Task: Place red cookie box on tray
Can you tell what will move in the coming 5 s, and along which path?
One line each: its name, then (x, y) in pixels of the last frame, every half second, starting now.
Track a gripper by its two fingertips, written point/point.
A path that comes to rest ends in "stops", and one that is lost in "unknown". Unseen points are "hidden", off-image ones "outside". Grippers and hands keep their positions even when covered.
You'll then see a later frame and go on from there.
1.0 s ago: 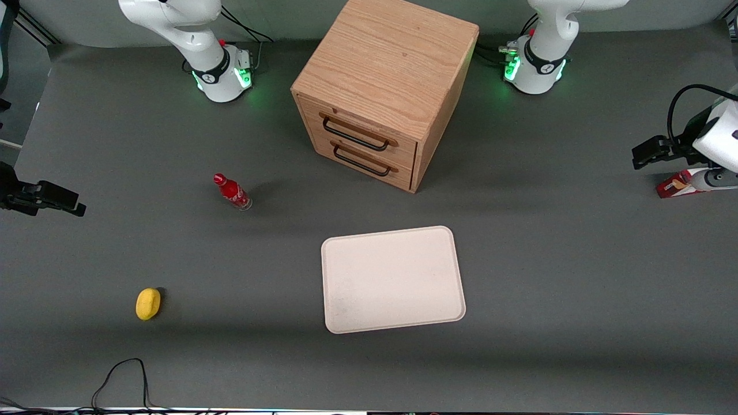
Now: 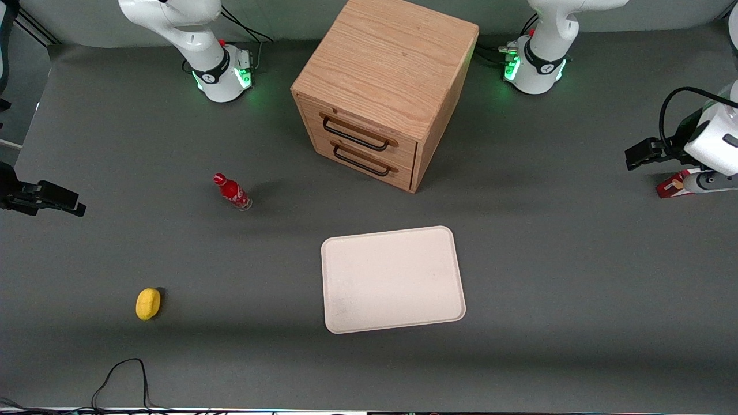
red cookie box: (700, 180) (700, 180) (700, 180) (700, 180) (700, 180) (700, 180) (700, 180) (700, 180) (708, 182) (717, 184) (726, 186)
gripper: (630, 167)/(679, 161) (650, 167)/(701, 160) (714, 151)/outside outside outside outside (725, 164)/outside (715, 165)/(735, 192) (712, 174)/(720, 186) (713, 182)/(714, 183) outside

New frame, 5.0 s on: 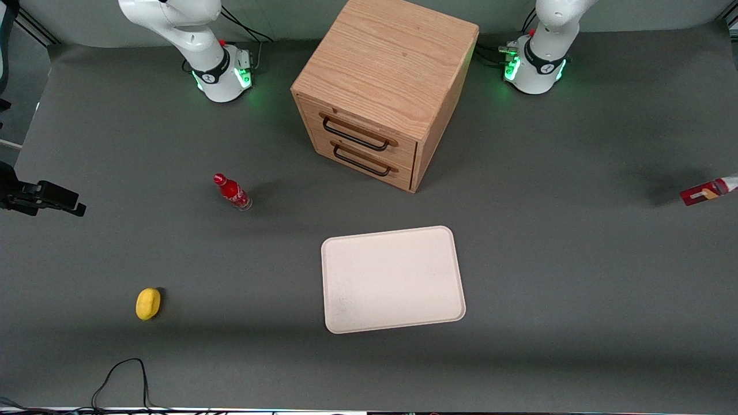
red cookie box: (726, 186) (737, 175) (717, 170) (598, 196) (484, 245) (458, 271) (452, 274) stops
gripper: outside outside (735, 160)/(736, 161) (595, 199)/(596, 199) (485, 245)/(486, 245) (455, 275)/(456, 275) (451, 277)/(452, 277) (444, 276)/(452, 274) (436, 280)/(469, 271) (506, 265)/(546, 258) (593, 216)/(637, 208)

